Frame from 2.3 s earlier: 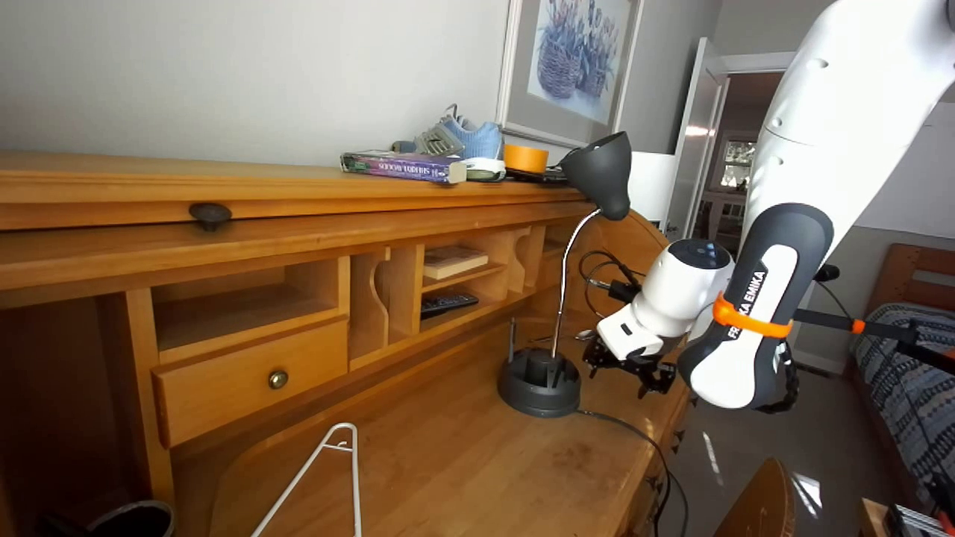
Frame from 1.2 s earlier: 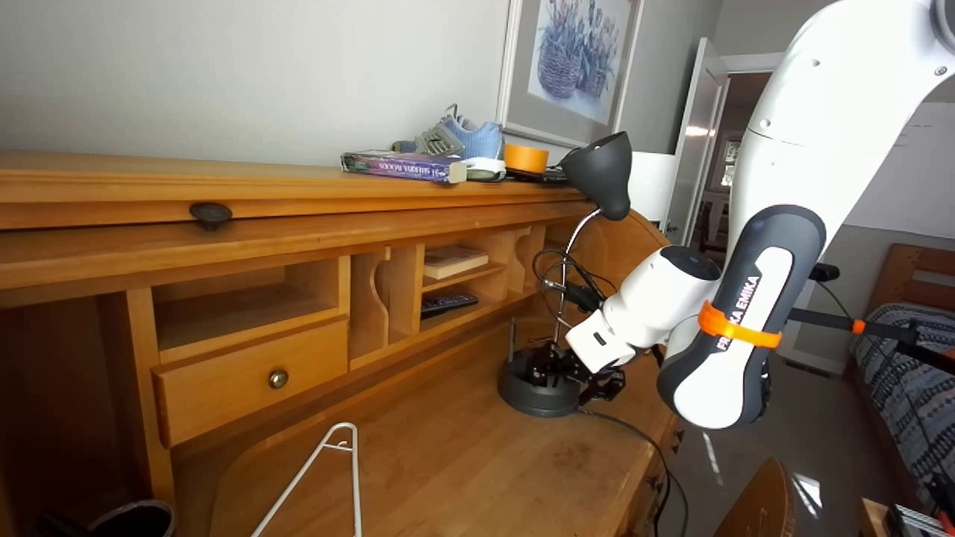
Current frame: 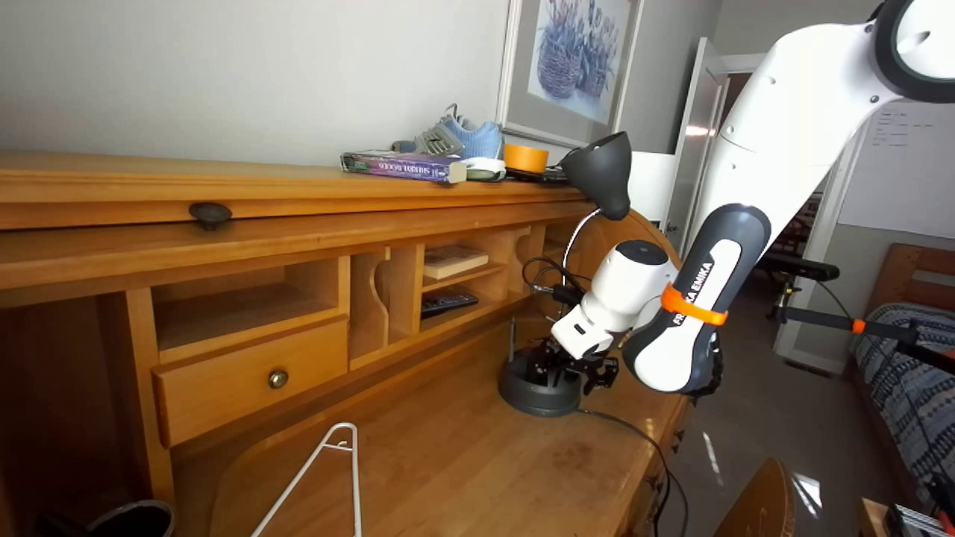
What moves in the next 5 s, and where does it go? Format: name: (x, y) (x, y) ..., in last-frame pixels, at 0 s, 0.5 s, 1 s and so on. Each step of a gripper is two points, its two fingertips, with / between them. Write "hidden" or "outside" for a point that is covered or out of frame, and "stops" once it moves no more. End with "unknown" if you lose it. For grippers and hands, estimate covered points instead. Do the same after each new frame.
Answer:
gray pen: (512, 346) (533, 350) (552, 358) (552, 358) (552, 358) (551, 358) (550, 357) (547, 355) (542, 353) (538, 347) (538, 338)
gripper: (542, 380)/(584, 390) (566, 370)/(607, 376) (591, 369)/(633, 372) (590, 371)/(633, 375) (562, 366)/(603, 374) (524, 356)/(565, 364) (512, 345)/(551, 352) (516, 338)/(550, 345) (521, 340)/(544, 345) (534, 333)/(539, 335) (536, 322)/(542, 324)

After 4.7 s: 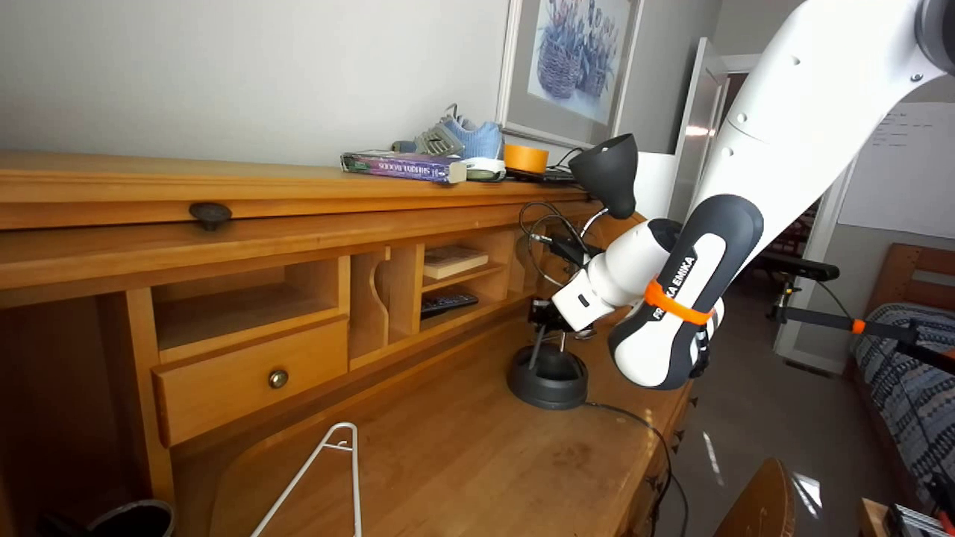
gray pen: (537, 345) (538, 335) (551, 338) (566, 345) (571, 357) (568, 360) stops
gripper: (534, 330)/(540, 331) (537, 317)/(543, 319) (551, 316)/(557, 318) (565, 328)/(571, 330) (569, 340)/(575, 342) (564, 343)/(571, 344) (562, 341)/(569, 343) (552, 339)/(568, 342) (539, 333)/(577, 342) (545, 332)/(584, 343) (555, 338)/(595, 352)

